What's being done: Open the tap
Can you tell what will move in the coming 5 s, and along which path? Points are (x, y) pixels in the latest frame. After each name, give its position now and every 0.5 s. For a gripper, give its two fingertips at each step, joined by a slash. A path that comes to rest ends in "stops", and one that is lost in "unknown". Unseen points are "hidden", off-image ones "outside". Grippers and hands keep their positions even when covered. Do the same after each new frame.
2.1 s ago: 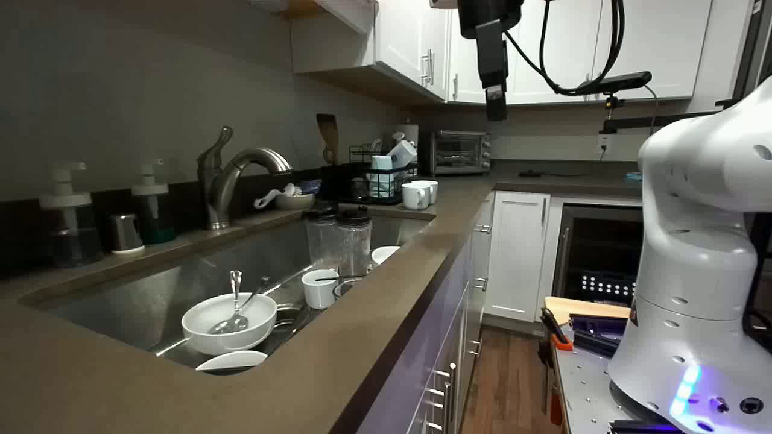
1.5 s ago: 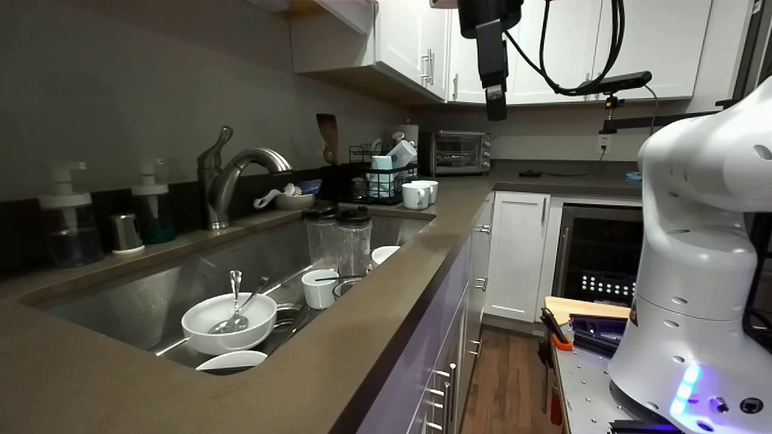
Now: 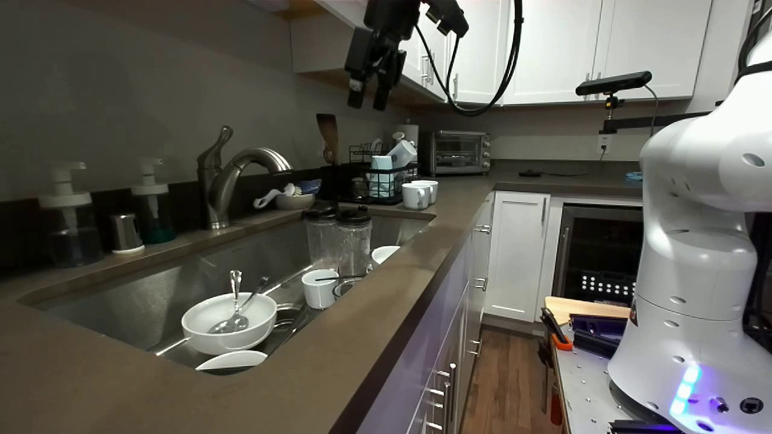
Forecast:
gripper: (378, 111)/(355, 109) (362, 105)/(337, 101) (319, 102)/(299, 99) (286, 119)/(281, 119) (256, 118)/(254, 118) (243, 126)/(242, 126) (264, 136)/(261, 136) (254, 127)/(252, 127) (239, 127)/(238, 127) (240, 136)/(239, 137) (243, 138)/(242, 139)

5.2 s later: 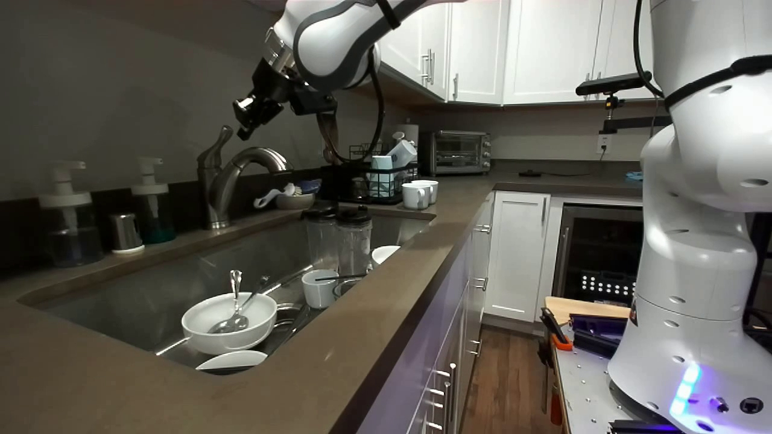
gripper: (241, 138)/(241, 138) (231, 130)/(230, 130) (227, 134)/(226, 134) (232, 142)/(231, 142) (234, 138)/(233, 138) (232, 140)/(231, 140) (227, 138)/(226, 139) (224, 136)/(223, 136) (220, 130)/(220, 130) (219, 123)/(218, 123) (244, 128)/(243, 128)

